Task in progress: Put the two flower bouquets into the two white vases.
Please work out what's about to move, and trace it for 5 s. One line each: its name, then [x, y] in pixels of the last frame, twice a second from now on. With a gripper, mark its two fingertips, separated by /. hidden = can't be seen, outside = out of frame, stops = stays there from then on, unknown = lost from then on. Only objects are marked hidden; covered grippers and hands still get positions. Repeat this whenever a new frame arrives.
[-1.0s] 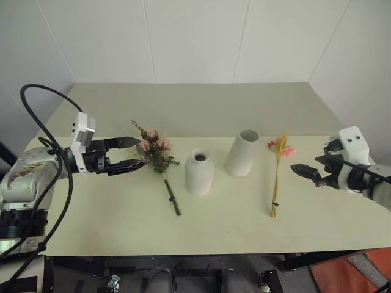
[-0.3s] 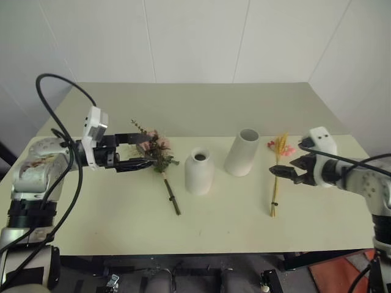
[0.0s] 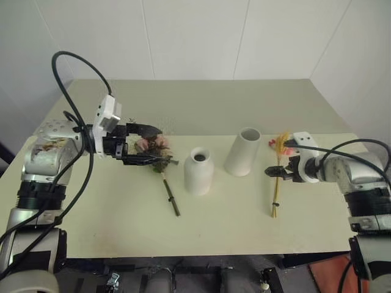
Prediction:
yellow wheat bouquet with pink flowers: [279, 170] [279, 170] [301, 129] [301, 83] [283, 71] [257, 90] [258, 98] [260, 96] [260, 96] [259, 95] [266, 97]
pink rose bouquet: [159, 164] [156, 164] [155, 164] [153, 165] [152, 165] [152, 164] [155, 163] [156, 162] [161, 161] [157, 140] [136, 32]
left gripper: [162, 132]/[169, 159] [164, 134]/[168, 162] [160, 137]/[164, 163] [158, 138]/[163, 163] [156, 140]/[162, 164] [154, 142]/[162, 164] [164, 159]/[169, 164] [167, 173]/[172, 176] [170, 169]/[173, 172] [164, 156]/[167, 157] [155, 60]/[157, 62]
right gripper: [265, 172]/[284, 168] [271, 169]/[278, 166] [282, 142]/[290, 140] [278, 106]/[284, 104] [265, 91]/[271, 91] [249, 84]/[261, 85] [261, 136]/[285, 128] [259, 135]/[283, 125] [260, 138]/[284, 128] [269, 158]/[289, 144] [293, 200]/[305, 177]

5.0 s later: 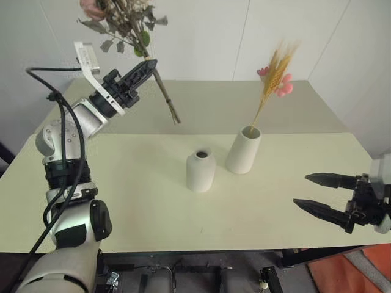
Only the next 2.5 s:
pink rose bouquet: [136, 32] [161, 47] [187, 63] [209, 87] [215, 99] [221, 112]
left gripper: [155, 60]/[157, 62] [172, 82]/[175, 85] [190, 105]/[194, 109] [201, 125]/[206, 133] [172, 128]/[176, 143] [142, 131]/[145, 154]
right gripper: [293, 200]/[305, 177] [293, 197]/[306, 175] [293, 194]/[307, 172] [293, 192]/[309, 171] [306, 190]/[322, 168] [320, 188]/[336, 166]

